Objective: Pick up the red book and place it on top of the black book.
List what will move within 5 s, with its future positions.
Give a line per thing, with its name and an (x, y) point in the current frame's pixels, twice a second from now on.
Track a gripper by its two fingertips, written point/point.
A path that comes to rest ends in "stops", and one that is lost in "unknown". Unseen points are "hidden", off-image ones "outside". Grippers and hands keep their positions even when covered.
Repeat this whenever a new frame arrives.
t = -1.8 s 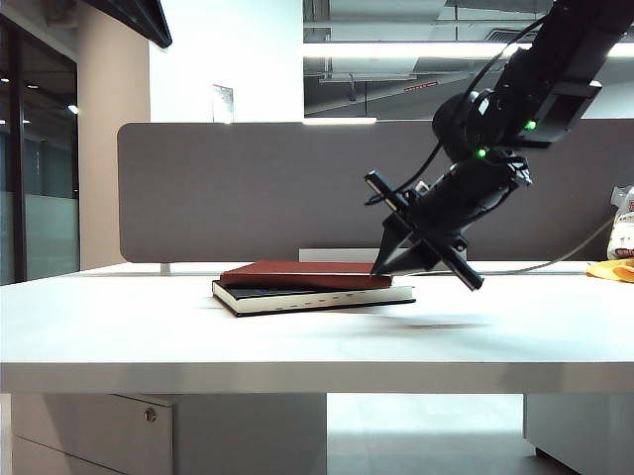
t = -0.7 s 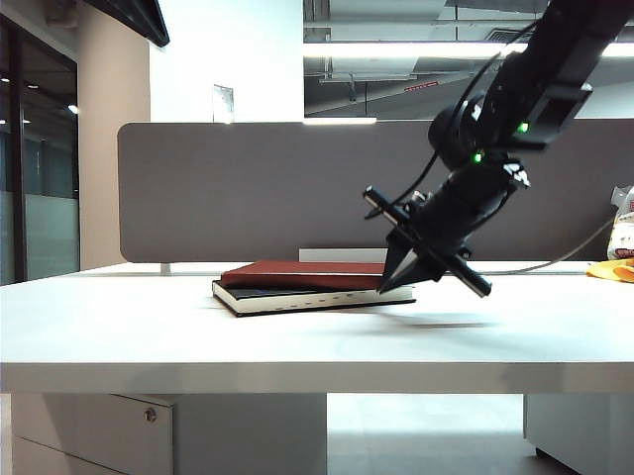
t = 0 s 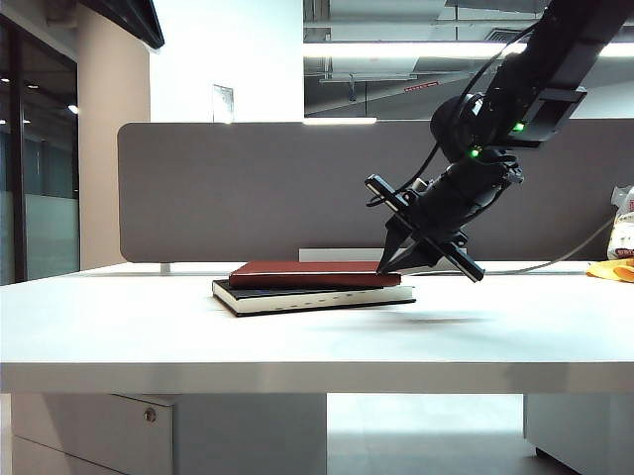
robot's left gripper: (158, 44)/(158, 44) (147, 28)/(147, 28) (144, 31)/(144, 30) (144, 31)/(144, 31) (129, 11)/(130, 11) (123, 22)/(124, 22) outside outside outside outside outside
robot's right gripper: (379, 272)/(380, 272) (384, 299)/(385, 300) (386, 291)/(386, 291) (396, 273)/(397, 273) (416, 240)/(417, 240) (435, 190)/(435, 190) (462, 156)/(463, 156) (493, 108)/(494, 108) (551, 31)/(552, 31) (623, 42)/(624, 43) outside

